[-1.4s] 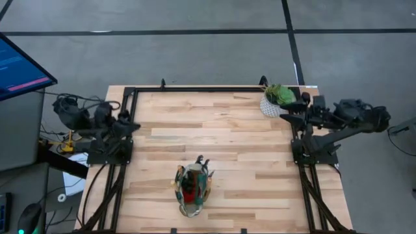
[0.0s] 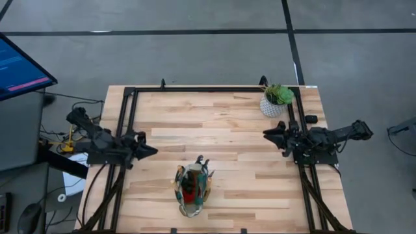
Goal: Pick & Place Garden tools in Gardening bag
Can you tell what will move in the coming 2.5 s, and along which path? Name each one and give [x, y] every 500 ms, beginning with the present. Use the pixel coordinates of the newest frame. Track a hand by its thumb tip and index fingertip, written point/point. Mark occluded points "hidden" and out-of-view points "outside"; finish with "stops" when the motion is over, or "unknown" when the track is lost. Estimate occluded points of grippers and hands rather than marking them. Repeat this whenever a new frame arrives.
human hand: outside outside outside outside [19, 218]/[34, 220] [27, 209]/[42, 211]

